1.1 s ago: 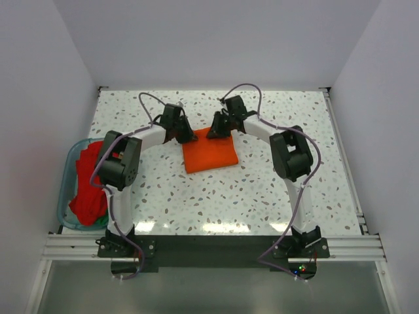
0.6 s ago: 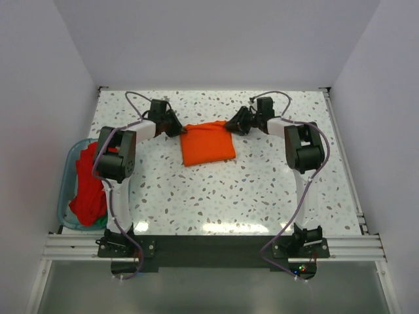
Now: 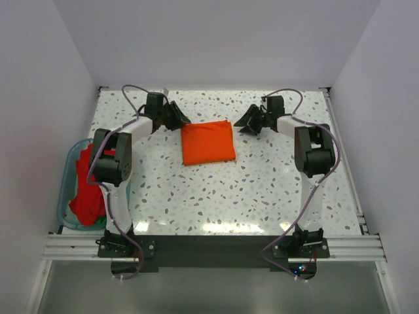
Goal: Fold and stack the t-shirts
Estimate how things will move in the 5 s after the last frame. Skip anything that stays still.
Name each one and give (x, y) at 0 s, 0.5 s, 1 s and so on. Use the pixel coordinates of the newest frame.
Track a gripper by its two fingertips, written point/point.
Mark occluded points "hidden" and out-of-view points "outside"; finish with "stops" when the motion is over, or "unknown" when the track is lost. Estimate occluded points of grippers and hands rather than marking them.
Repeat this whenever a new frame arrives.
folded orange t-shirt: (208, 143) (208, 143) (209, 142) (236, 127) (268, 113) (282, 108) (305, 105) stops
robot's left gripper: (185, 124)/(190, 121) (190, 132)/(196, 130) (176, 140)/(182, 139) (170, 149)/(177, 148) (169, 157)/(175, 158) (167, 159)/(174, 160) (165, 159)/(171, 159) (166, 160)/(172, 160) (166, 160)/(172, 160) (165, 159)/(171, 160) (163, 158)/(169, 158)
robot's right gripper: (234, 126)/(240, 131) (226, 134)/(237, 137) (227, 138)/(228, 138) (252, 123)/(252, 123) (287, 112)/(287, 112) (300, 103)/(300, 103) (325, 101)/(325, 101) (323, 103)/(323, 103) (313, 98)/(330, 95) (312, 99)/(330, 100) (281, 110)/(301, 117)

